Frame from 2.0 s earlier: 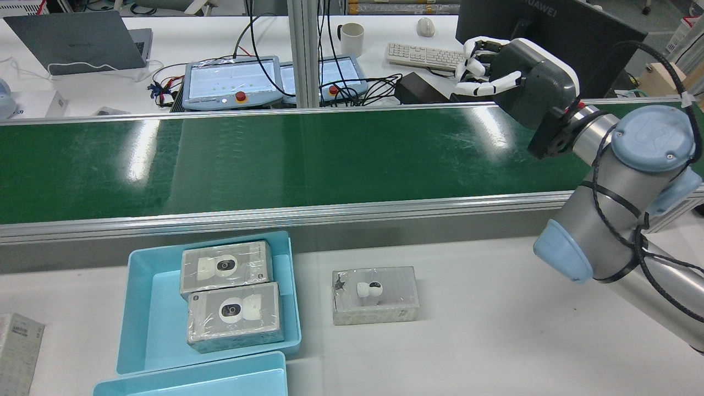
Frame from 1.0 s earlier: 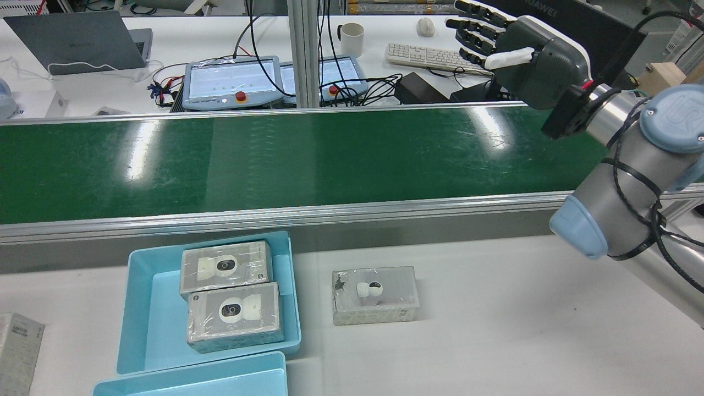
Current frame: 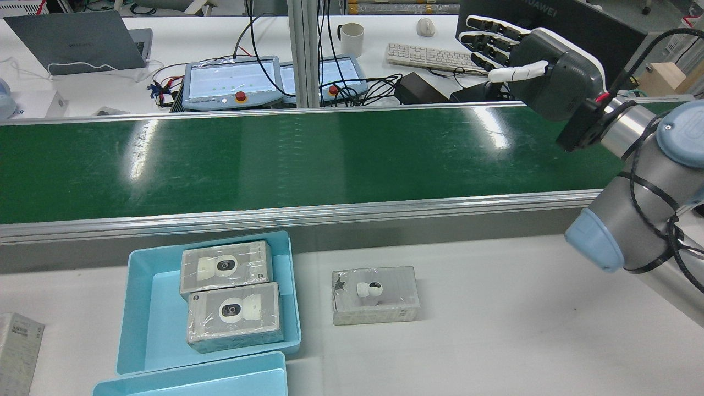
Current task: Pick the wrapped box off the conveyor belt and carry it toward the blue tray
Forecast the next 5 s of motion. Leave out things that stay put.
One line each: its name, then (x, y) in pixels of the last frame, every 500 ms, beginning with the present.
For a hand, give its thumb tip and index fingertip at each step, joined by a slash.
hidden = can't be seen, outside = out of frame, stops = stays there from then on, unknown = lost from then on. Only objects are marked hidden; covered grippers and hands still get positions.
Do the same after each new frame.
white plastic-wrapped box: hidden hidden hidden hidden hidden hidden (0, 165) (2, 162) (8, 156) (16, 153) (26, 151)

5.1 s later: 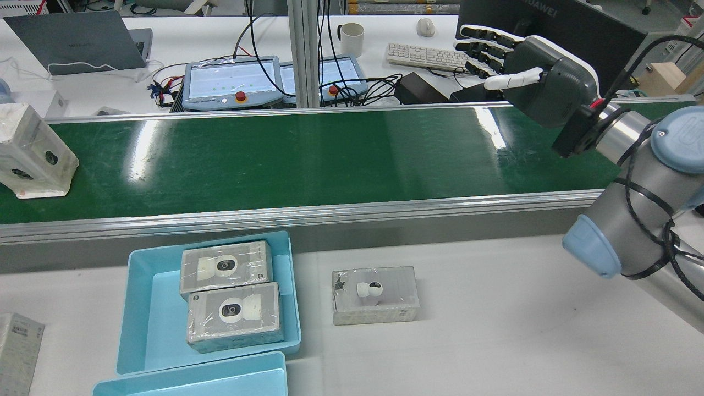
white plastic-wrapped box: (29, 151) (42, 150) (57, 149) (75, 148) (93, 147) (111, 146) (129, 145) (147, 144) (164, 143) (182, 143) (199, 142)
five-fingered robot hand: (484, 84)/(461, 31) (482, 86)/(459, 33) (481, 86)/(455, 36) (481, 87)/(455, 38) (482, 88)/(454, 39) (481, 88)/(453, 40) (481, 88)/(453, 40) (480, 88)/(453, 41) (475, 92)/(451, 43) (470, 96)/(448, 46) (464, 103)/(443, 52)

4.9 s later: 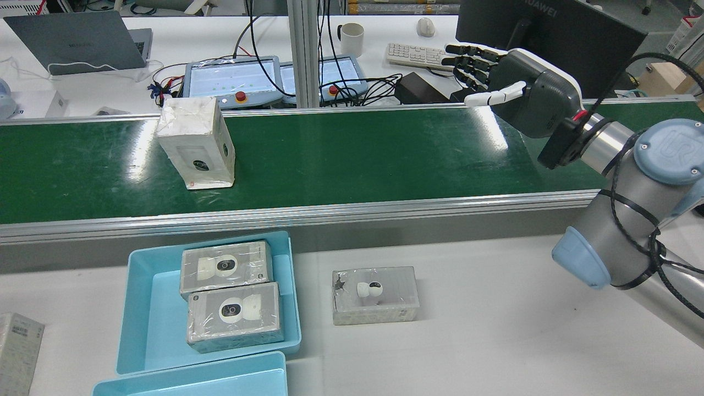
white plastic-wrapped box: (197, 142) (214, 141) (232, 140) (249, 139) (265, 138) (282, 138) (299, 137) (317, 136) (334, 135) (347, 134) (352, 137)
five-fingered robot hand: (465, 100)/(445, 48) (454, 116)/(426, 71) (423, 122)/(404, 76) (418, 120)/(400, 73) (414, 118)/(396, 71) (409, 116)/(393, 68) (400, 130)/(383, 81) (379, 137)/(366, 84) (364, 147)/(353, 94) (346, 148)/(345, 101) (347, 151)/(341, 101)

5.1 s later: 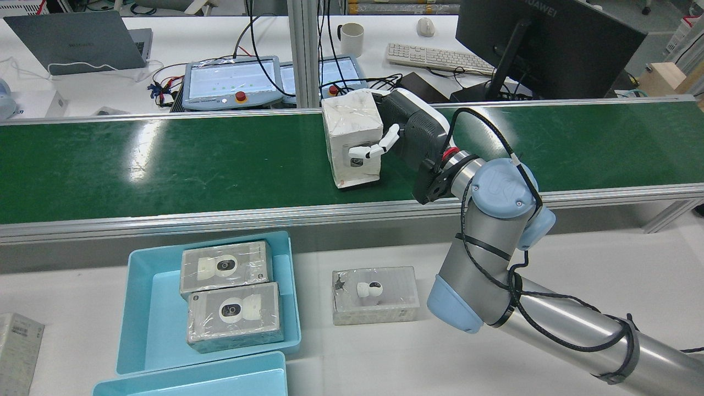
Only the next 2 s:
white plastic-wrapped box: (353, 137) (327, 162) (278, 213) (235, 230) (200, 279)
five-fingered robot hand: (349, 152)/(340, 100) (326, 163)/(319, 109) (262, 215)/(259, 161) (232, 244)/(224, 179) (221, 255)/(204, 169)

